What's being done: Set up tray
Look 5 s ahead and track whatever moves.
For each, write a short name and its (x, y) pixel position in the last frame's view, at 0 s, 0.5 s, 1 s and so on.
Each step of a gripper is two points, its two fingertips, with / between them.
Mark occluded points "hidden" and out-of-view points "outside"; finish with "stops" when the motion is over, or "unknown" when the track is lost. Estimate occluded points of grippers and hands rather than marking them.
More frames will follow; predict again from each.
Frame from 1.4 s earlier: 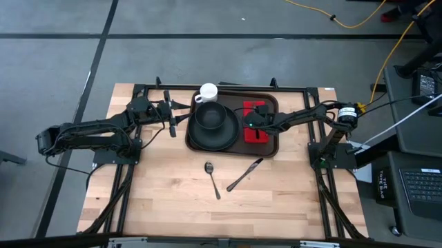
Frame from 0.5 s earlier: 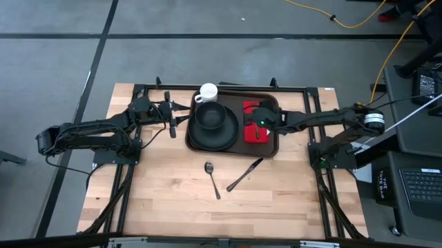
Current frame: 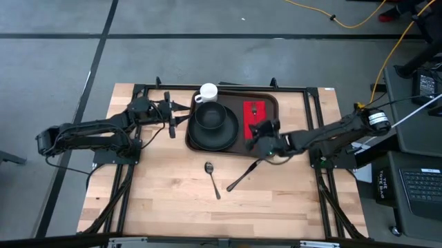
robot's left gripper: (191, 109)/(192, 115) (185, 119)/(185, 125) (176, 122)/(177, 128) stops
robot's right gripper: (248, 125)/(248, 125) (241, 134)/(242, 134) (221, 144)/(221, 144) (211, 172)/(211, 172) (211, 180)/(211, 180) (209, 181)/(212, 178) (210, 178)/(215, 173) (211, 179)/(216, 175) (211, 181)/(215, 177) (210, 177)/(215, 173) (211, 177)/(214, 175)

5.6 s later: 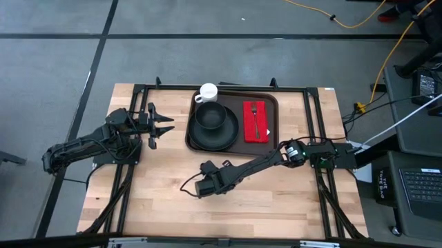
metal spoon: (214, 178) (209, 176) (213, 172) (210, 174) (205, 176) (204, 173) (210, 171) (219, 165) (231, 155) (242, 141) (245, 128)
robot's right gripper: (210, 176)/(211, 175) (204, 177)/(204, 176) (211, 168)/(212, 167) (210, 169)/(211, 169) (199, 175)/(199, 174) (197, 176)/(198, 175) (208, 167)/(208, 166) (208, 166)/(208, 165) (223, 152)/(223, 151) (236, 135)/(237, 135) (238, 125)/(239, 124)

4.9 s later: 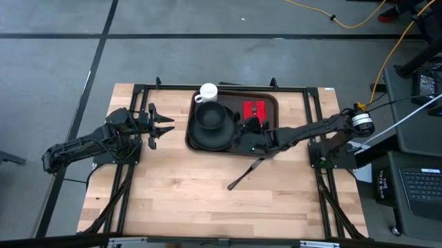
metal spoon: (244, 130) (247, 122) (249, 116) stops
robot's right gripper: (238, 126)/(239, 126) (243, 117)/(244, 117) (246, 111)/(247, 111) (248, 111)/(248, 111) (248, 115)/(249, 115) (248, 115)/(249, 115) (249, 114)/(250, 114) (249, 114)/(250, 114) (249, 114)/(250, 114) (248, 111)/(249, 111) (244, 114)/(245, 114)

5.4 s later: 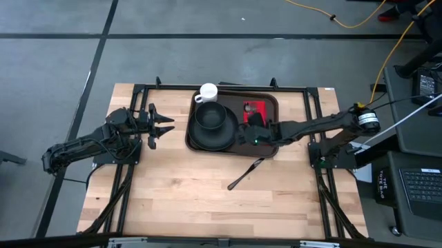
robot's left gripper: (175, 121)/(175, 127) (175, 124)/(175, 130) (183, 134)/(183, 140) (191, 145)/(191, 151) (191, 145)/(191, 151) (191, 148)/(191, 154) (192, 155)/(191, 160) (200, 160)/(200, 161) (212, 173)/(212, 173) (231, 184)/(231, 184) (237, 188)/(237, 188)
robot's right gripper: (241, 126)/(242, 126) (246, 147)/(247, 146) (259, 160)/(260, 160) (240, 173)/(241, 172) (227, 184)/(227, 184) (247, 178)/(247, 178) (250, 168)/(250, 168) (257, 149)/(257, 149) (259, 153)/(259, 153) (257, 157)/(257, 157) (260, 158)/(260, 157)

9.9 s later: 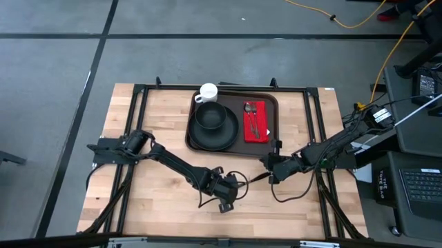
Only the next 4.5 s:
metal table knife: (249, 182) (249, 181) (249, 180) (247, 178) (247, 178) (247, 178) (249, 181) (254, 188) stops

